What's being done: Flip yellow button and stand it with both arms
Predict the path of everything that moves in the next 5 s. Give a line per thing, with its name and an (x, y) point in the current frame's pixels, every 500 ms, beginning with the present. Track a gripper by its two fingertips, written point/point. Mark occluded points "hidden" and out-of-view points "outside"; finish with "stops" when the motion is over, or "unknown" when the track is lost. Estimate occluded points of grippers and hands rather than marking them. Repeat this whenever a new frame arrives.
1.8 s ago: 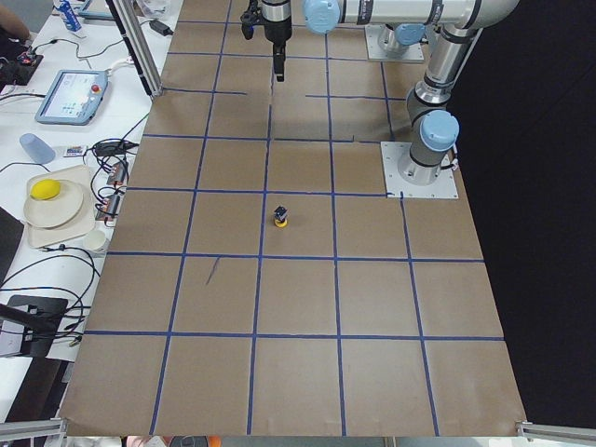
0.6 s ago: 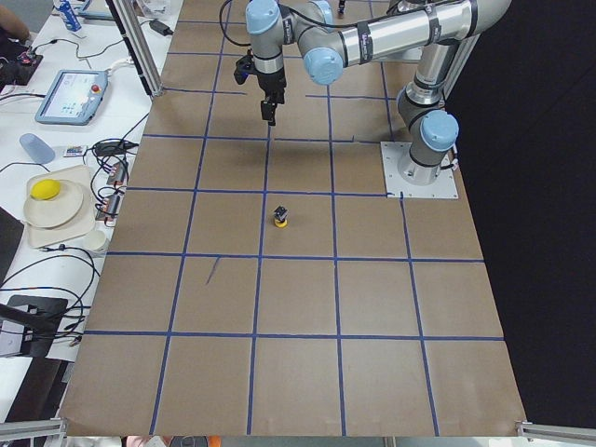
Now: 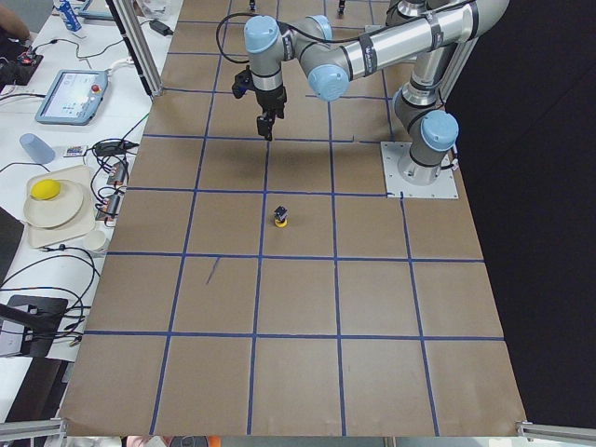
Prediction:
robot's left gripper: (270, 141)/(281, 121) (272, 170)/(284, 149) (275, 196)/(289, 175) (276, 203)/(291, 183) (275, 203)/(291, 183) (273, 204)/(290, 185) (273, 205)/(289, 186) (270, 209)/(288, 191) (272, 218)/(291, 201) (273, 222)/(291, 205) (275, 223)/(292, 206)

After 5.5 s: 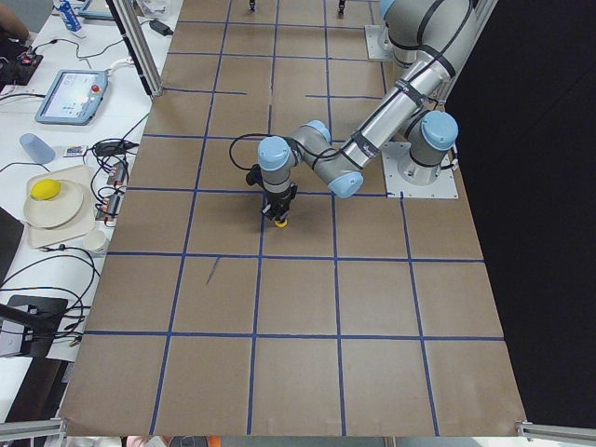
yellow push button with black body: (280, 217) (279, 176) (278, 135) (279, 94) (286, 52) (291, 9) hidden hidden hidden hidden hidden
robot's left gripper: (277, 220)/(287, 209) (271, 210)/(279, 202) (264, 157)/(271, 149) (276, 98)/(283, 89) (283, 60)/(288, 49) (284, 23)/(288, 11) outside outside outside stops

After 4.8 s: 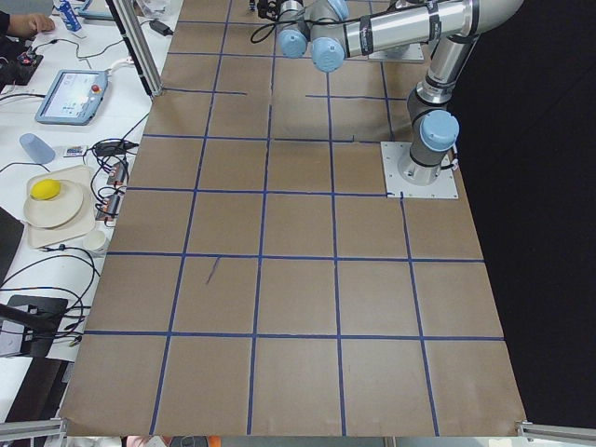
robot's left gripper: outside outside outside outside (286, 16)/outside (280, 48)/(284, 19) (272, 80)/(278, 56) (268, 91)/(277, 71) (271, 82)/(278, 63) (282, 75)/(284, 55) (284, 70)/(284, 50)

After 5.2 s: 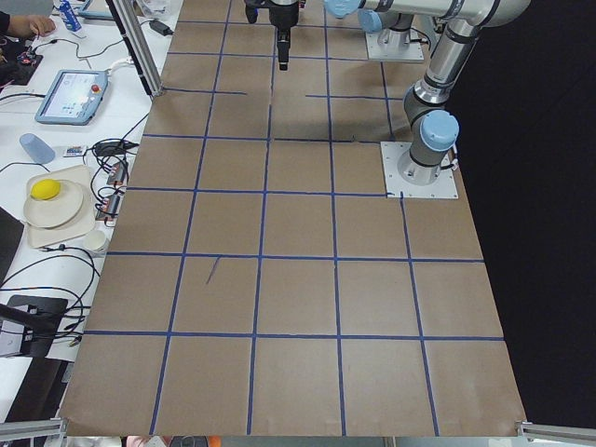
robot's left gripper: (284, 71)/(284, 51) (272, 69)/(273, 49) (271, 61)/(272, 42) (275, 66)/(276, 47) (277, 67)/(277, 48) (278, 65)/(279, 46) (267, 74)/(269, 55) (266, 75)/(266, 55) (265, 77)/(264, 57) (268, 78)/(267, 58) (272, 75)/(272, 56)
robot's right gripper: (305, 1)/(298, 0) (307, 4)/(299, 4) outside outside outside outside outside outside outside stops

